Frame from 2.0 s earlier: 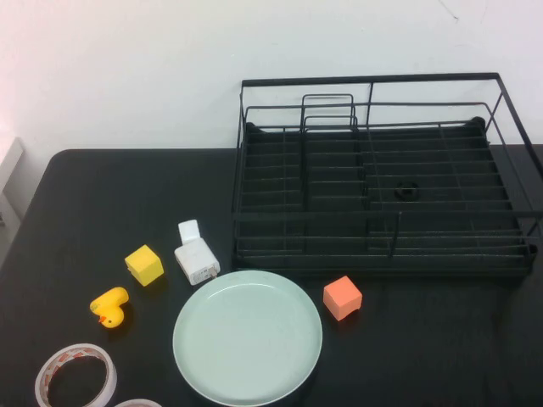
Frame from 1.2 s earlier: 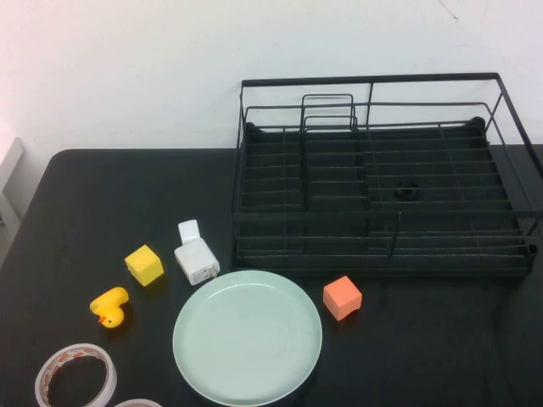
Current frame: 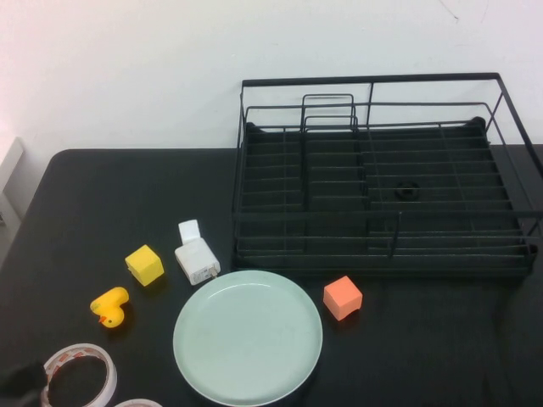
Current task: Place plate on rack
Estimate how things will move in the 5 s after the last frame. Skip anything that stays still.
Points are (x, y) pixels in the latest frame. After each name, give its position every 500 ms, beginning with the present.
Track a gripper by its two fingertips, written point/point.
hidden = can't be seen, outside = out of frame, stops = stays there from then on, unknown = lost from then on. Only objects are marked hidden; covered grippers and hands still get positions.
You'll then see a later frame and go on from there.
pale green plate: (248, 338) (248, 338) (248, 338) (248, 338) (253, 340) (253, 330) (267, 306) (338, 250) (426, 293) (449, 281) (437, 213)
robot's left gripper: (39, 377)/(39, 377) (83, 316)/(92, 315) (160, 307)/(195, 307) (173, 330)/(205, 330) (190, 325)/(192, 325) (187, 301)/(187, 301) (189, 276)/(189, 276) (234, 180)/(234, 180) (342, 220)/(342, 221) (337, 187)/(337, 187) (331, 178)/(333, 179)
robot's right gripper: outside outside outside outside outside outside outside outside outside (491, 318)/(501, 294) (501, 267)/(506, 261)

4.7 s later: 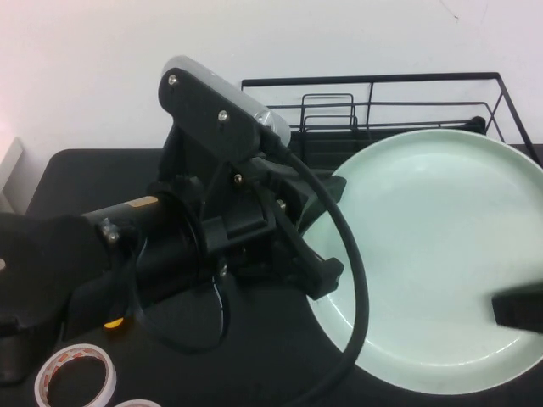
pale green plate: (440, 262) (435, 181) (430, 100) (416, 37) (372, 51) (345, 84) (344, 98) (341, 112) (334, 131) stops
robot's left gripper: (334, 182)/(334, 182) (319, 169)/(341, 182) (249, 126)/(300, 143) (187, 228)/(187, 228) (264, 355)/(264, 355) (275, 377)/(276, 378) (276, 378)/(276, 378) (276, 378)/(276, 378) outside outside (150, 342)/(150, 342)
robot's right gripper: (495, 311)/(500, 297) (514, 223)/(521, 215) (518, 92)/(524, 83) (466, 29)/(470, 21) (395, 58)/(398, 50) (383, 74)/(386, 66) (378, 99)/(380, 91) (376, 106)/(382, 91) (384, 71)/(396, 58) outside outside

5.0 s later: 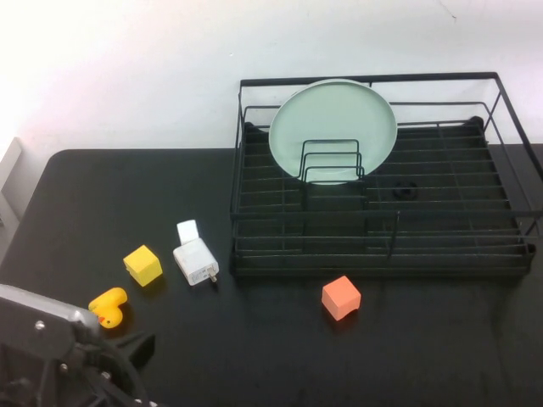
robot's left gripper: (150, 342)/(150, 342) (105, 305)/(105, 305) (76, 298)/(76, 298) (76, 298)/(76, 298) (76, 298)/(76, 298) (76, 298)/(76, 298) (76, 298)/(76, 298) (76, 298)/(76, 298) (76, 298)/(76, 298) (86, 302)/(86, 302) (118, 343)/(119, 343)

